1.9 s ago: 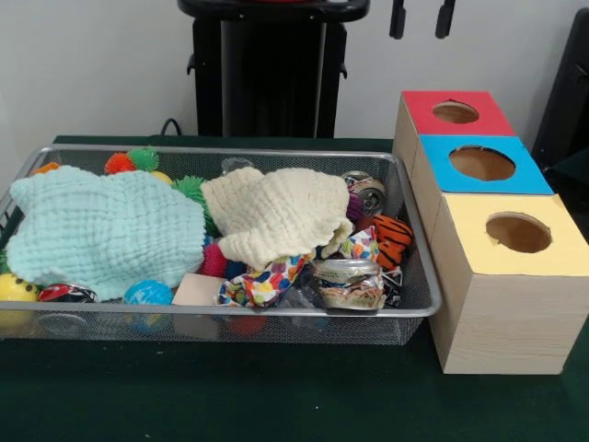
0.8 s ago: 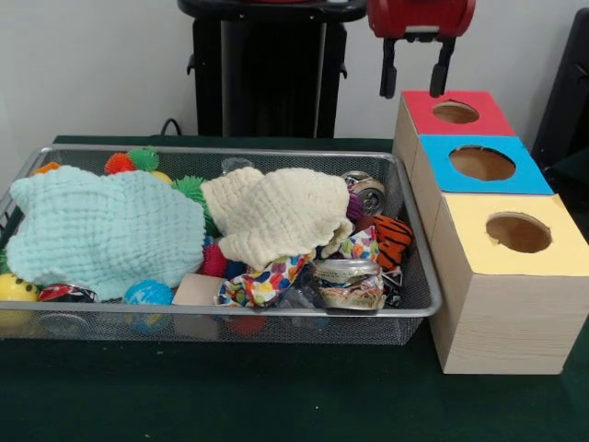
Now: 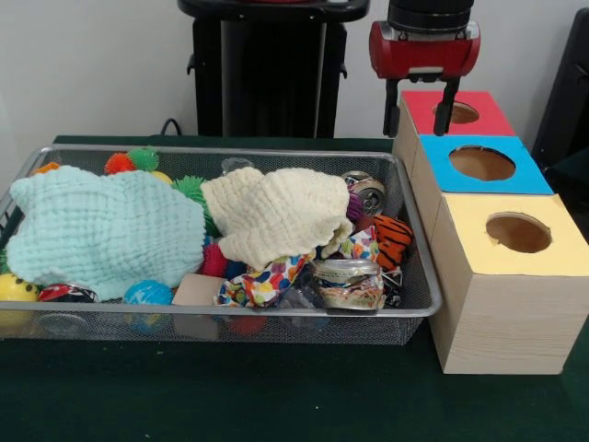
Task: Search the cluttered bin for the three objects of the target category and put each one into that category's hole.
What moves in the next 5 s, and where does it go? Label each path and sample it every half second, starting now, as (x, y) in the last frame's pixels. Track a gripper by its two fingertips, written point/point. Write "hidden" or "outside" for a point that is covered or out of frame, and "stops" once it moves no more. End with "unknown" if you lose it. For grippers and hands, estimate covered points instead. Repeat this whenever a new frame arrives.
gripper: (429, 134)/(393, 136) (427, 158)/(391, 160) (424, 180)/(386, 183) (422, 197)/(385, 200) (417, 209)/(381, 212) (402, 218)/(366, 220) (377, 228)/(341, 231) (384, 232)/(349, 235) (417, 228)/(384, 233) (421, 236)/(389, 240) (410, 248)/(378, 252)

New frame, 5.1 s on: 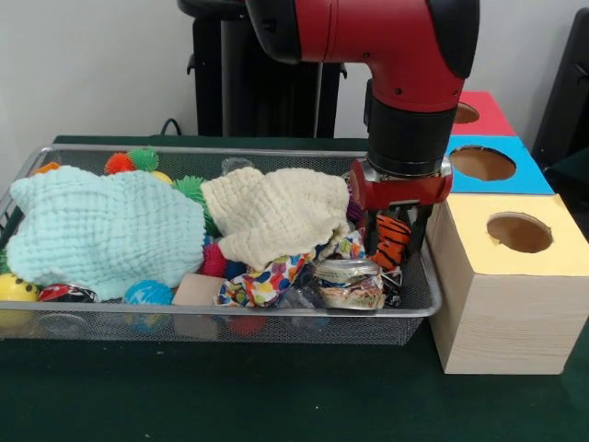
crushed gold can: (349, 286) (344, 286) (343, 286) (343, 286) (343, 286) (340, 286) (336, 286) (336, 286) (336, 286) (350, 285) (372, 286)
gripper: (405, 249)/(373, 254) (394, 252)/(361, 256) (408, 251)/(376, 255) (411, 254)/(379, 258) (412, 265)/(380, 268) (408, 283)/(376, 286) (400, 288)/(369, 292) (399, 286)/(368, 290) (392, 281)/(361, 285) (385, 271)/(355, 274) (388, 256)/(359, 260)

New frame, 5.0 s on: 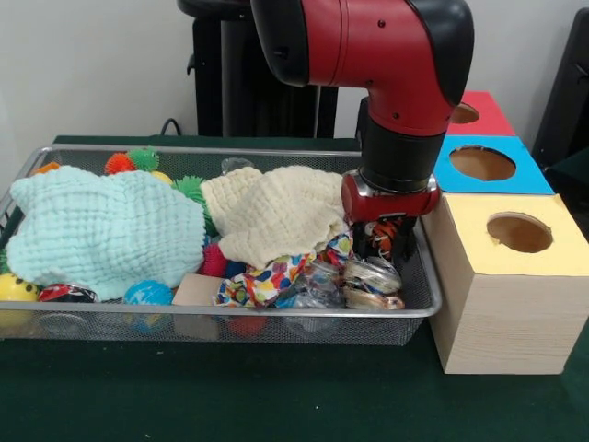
orange striped plush tiger: (383, 234) (381, 230) (381, 230) (382, 225) (383, 208) (383, 194) (388, 199) (388, 198) (391, 192) (406, 158) (435, 112)
crushed gold can: (372, 286) (375, 294) (375, 294) (377, 296) (382, 300) stops
gripper: (388, 256)/(359, 260) (387, 253)/(358, 258) (388, 253)/(359, 259) (393, 248)/(362, 254) (394, 227)/(364, 233) (394, 209)/(365, 214) (401, 211)/(390, 214) (399, 213)/(399, 213) (400, 206)/(400, 206) (415, 169)/(415, 169) (443, 123)/(443, 123)

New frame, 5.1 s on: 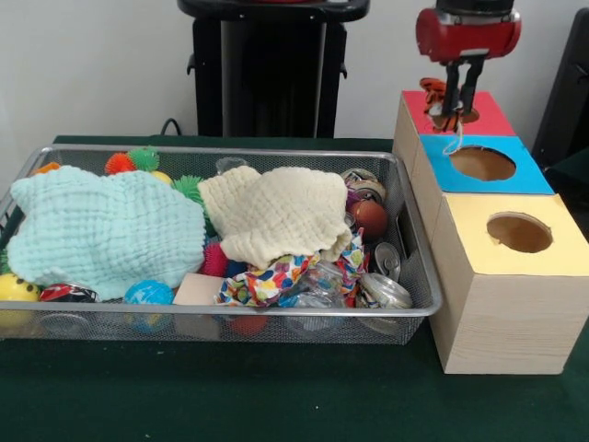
orange striped plush tiger: (441, 103) (475, 76) (478, 70) (453, 75) (440, 80) (439, 79) (445, 79) (449, 81) (449, 85) (449, 96) (448, 107)
gripper: (447, 119)/(447, 119) (484, 88)/(484, 88) (491, 77)/(491, 77) (464, 83)/(464, 83) (448, 91)/(448, 91) (445, 91)/(445, 91) (453, 88)/(453, 88) (457, 92)/(457, 92) (454, 99)/(454, 99) (451, 111)/(451, 111) (448, 123)/(448, 123)

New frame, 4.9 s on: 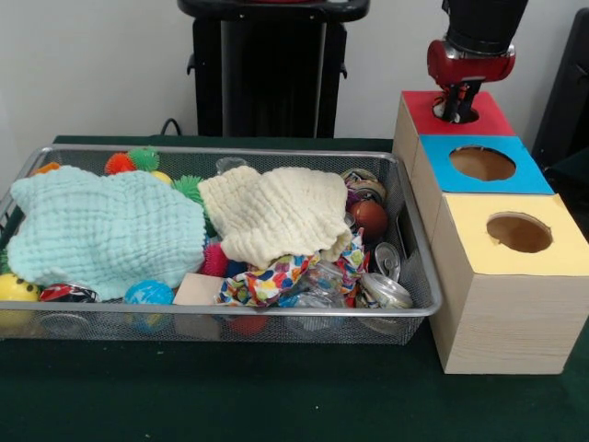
orange striped plush tiger: (448, 106) (446, 112) (445, 120) hidden hidden hidden hidden hidden hidden hidden hidden
gripper: (449, 123)/(449, 123) (444, 128)/(444, 128) (442, 140)/(442, 140) (439, 160)/(439, 160) (440, 159)/(440, 159) (444, 159)/(441, 159) (445, 158)/(441, 159) (445, 158)/(442, 159) (442, 159)/(442, 159) (443, 158)/(443, 158) (446, 150)/(446, 150)

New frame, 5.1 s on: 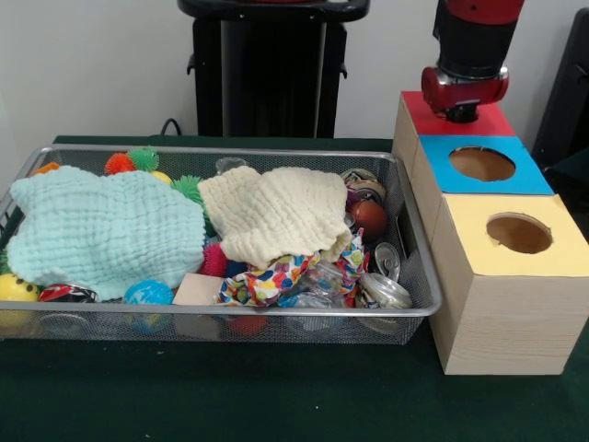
gripper: (449, 144)/(449, 144) (456, 125)/(456, 125) (456, 123)/(456, 123) (471, 116)/(446, 119) (477, 111)/(451, 114) (488, 98)/(460, 101) (465, 107)/(434, 109) (402, 133)/(368, 133) (353, 146)/(318, 146) (335, 165)/(299, 166) (311, 193)/(276, 195)

